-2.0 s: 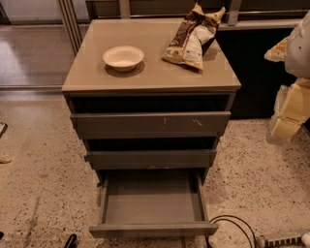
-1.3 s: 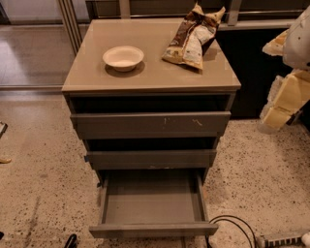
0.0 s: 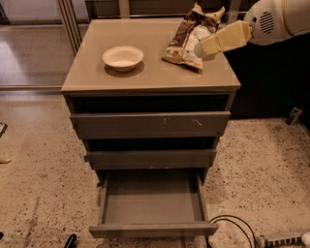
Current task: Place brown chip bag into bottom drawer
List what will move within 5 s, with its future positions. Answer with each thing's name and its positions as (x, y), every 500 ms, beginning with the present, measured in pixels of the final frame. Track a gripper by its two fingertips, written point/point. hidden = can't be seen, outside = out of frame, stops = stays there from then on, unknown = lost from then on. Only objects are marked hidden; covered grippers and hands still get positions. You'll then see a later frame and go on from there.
brown chip bag: (193, 38) (193, 38) (193, 38) (193, 38) (193, 38) (192, 37) (186, 36) (179, 37) (179, 38) (187, 38) (202, 37)
robot gripper: (198, 50)/(207, 57) (196, 49)/(206, 56) (189, 46)/(201, 52) (183, 43)/(196, 46) (178, 43)/(193, 44) (173, 43)/(189, 41) (165, 44)/(183, 38) (166, 49)/(179, 41) (168, 51)/(176, 45) (175, 49)/(182, 45) (188, 46)/(195, 43)

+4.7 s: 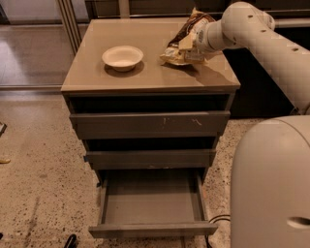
brown chip bag: (193, 39) (207, 36) (212, 42) (211, 54) (201, 78) (190, 127) (183, 145) (176, 155) (164, 180) (155, 197) (155, 201)
robot gripper: (180, 48)/(186, 44) (192, 45)/(199, 42) (199, 53)/(205, 49) (201, 68)/(207, 63) (199, 95)/(205, 90) (192, 139)/(198, 133) (187, 155)/(192, 149) (179, 165)/(185, 159) (167, 187)/(171, 182) (157, 203)/(161, 198) (152, 204)/(156, 199)

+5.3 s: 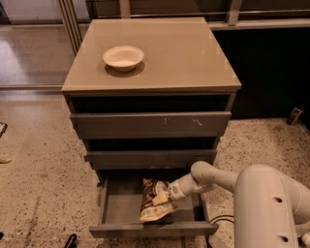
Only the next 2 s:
brown chip bag: (156, 199) (152, 199) (149, 202) (147, 205) (147, 205)
robot gripper: (153, 202)/(157, 198) (149, 201)/(153, 196) (146, 203)/(149, 198) (142, 206)/(147, 200) (136, 209)/(147, 197)

